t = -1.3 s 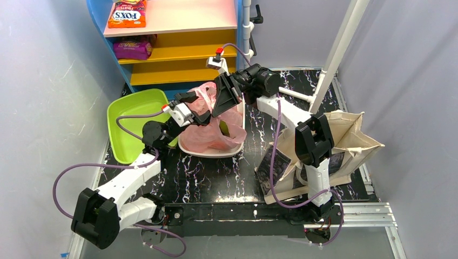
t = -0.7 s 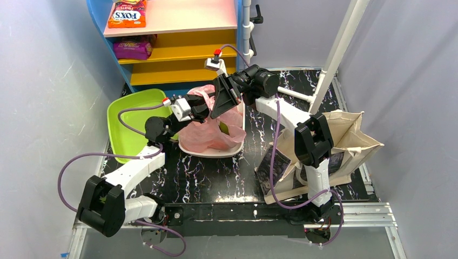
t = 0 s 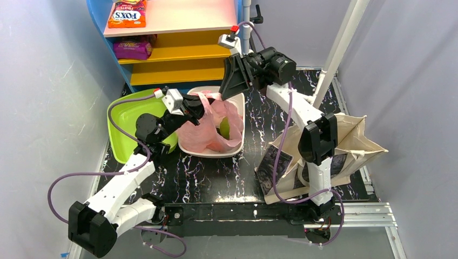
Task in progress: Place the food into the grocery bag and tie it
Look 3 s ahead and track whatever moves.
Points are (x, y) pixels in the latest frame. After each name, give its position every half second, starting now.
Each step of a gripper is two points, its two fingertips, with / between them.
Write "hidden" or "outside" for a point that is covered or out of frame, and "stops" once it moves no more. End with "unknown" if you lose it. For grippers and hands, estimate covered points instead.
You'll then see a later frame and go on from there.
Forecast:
robot's right gripper: (221, 97)/(217, 97) (223, 62)/(225, 65) (234, 93)/(237, 91) (224, 104)/(224, 103) (213, 116)/(214, 115) (212, 121)/(211, 117) (199, 121)/(200, 114)

